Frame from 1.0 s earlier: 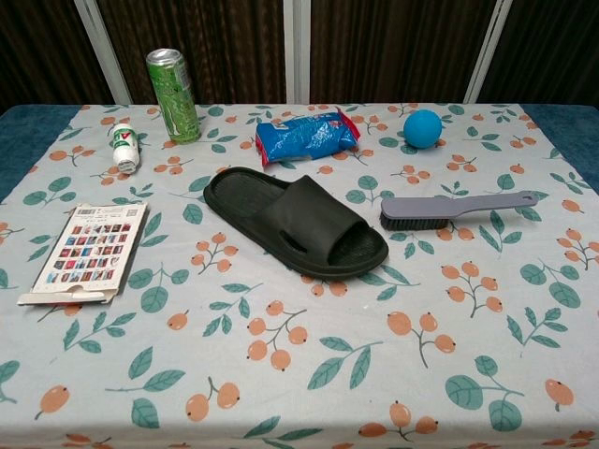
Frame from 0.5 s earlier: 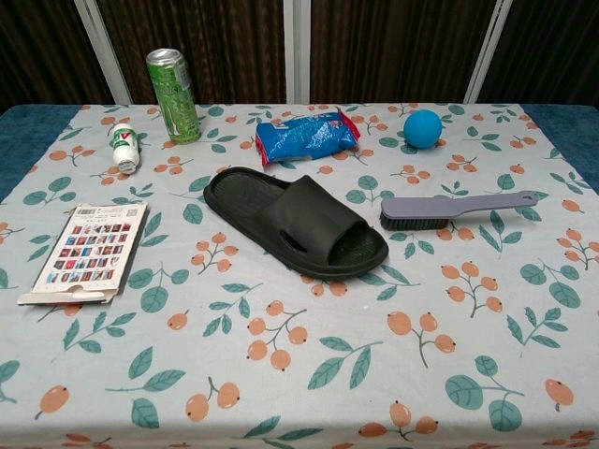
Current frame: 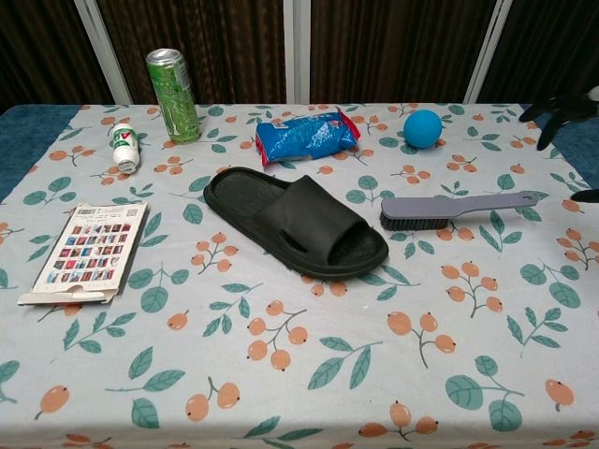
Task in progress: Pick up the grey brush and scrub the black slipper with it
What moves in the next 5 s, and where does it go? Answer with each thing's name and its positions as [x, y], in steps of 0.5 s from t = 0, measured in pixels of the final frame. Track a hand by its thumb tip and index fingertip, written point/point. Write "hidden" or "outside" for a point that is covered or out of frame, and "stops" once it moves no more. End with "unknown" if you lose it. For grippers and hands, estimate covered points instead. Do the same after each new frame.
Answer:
grey brush: [453, 209] [453, 209] [453, 209] [452, 209] [445, 201] [440, 187] [469, 110] [472, 89] [474, 96] [456, 125] [398, 159]
left robot hand: outside outside outside outside outside outside [7, 151]/[68, 25] [127, 175]/[197, 89] [193, 211]/[261, 148] [212, 224]/[272, 178] [213, 225]/[269, 185]
right robot hand: [572, 197]/[539, 148] [520, 217]/[494, 181] [495, 230]/[472, 205] [482, 238]/[465, 219] [468, 228]/[455, 193] [455, 209]/[455, 190] [483, 134]/[484, 120] [490, 108]/[495, 96] [491, 112]/[498, 100] [476, 138]/[482, 124] [424, 165]/[427, 152]

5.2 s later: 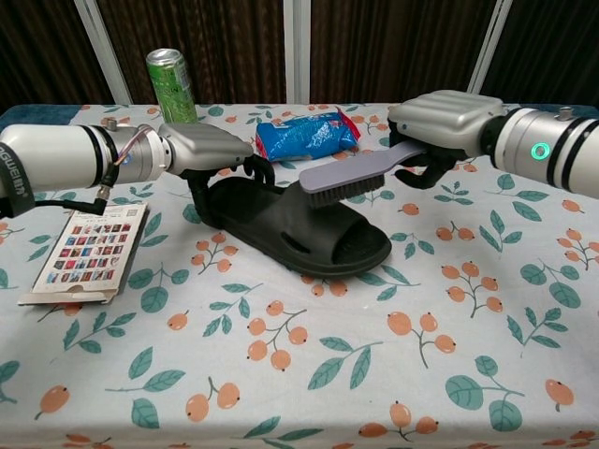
grey brush: [369, 169] [343, 187] [367, 205] [339, 181] [357, 198] [360, 191] [392, 189] [449, 157] [444, 194] [451, 204] [453, 206]
left robot hand: [214, 225]/[271, 185] [213, 227]/[269, 185] [206, 227]/[261, 185] [206, 219]/[263, 179] [203, 219]/[259, 177] [203, 220]/[260, 179] [202, 216]/[263, 168] [188, 192]/[253, 126] [145, 152]/[196, 73] [111, 154]/[163, 68] outside
right robot hand: [396, 173]/[399, 161] [374, 185]/[375, 174] [399, 204]/[397, 191] [372, 184]/[371, 172] [391, 201]/[389, 189] [393, 197]/[392, 184] [422, 198]/[421, 185] [473, 175]/[473, 158] [474, 216]/[462, 186] [494, 221]/[446, 152] outside

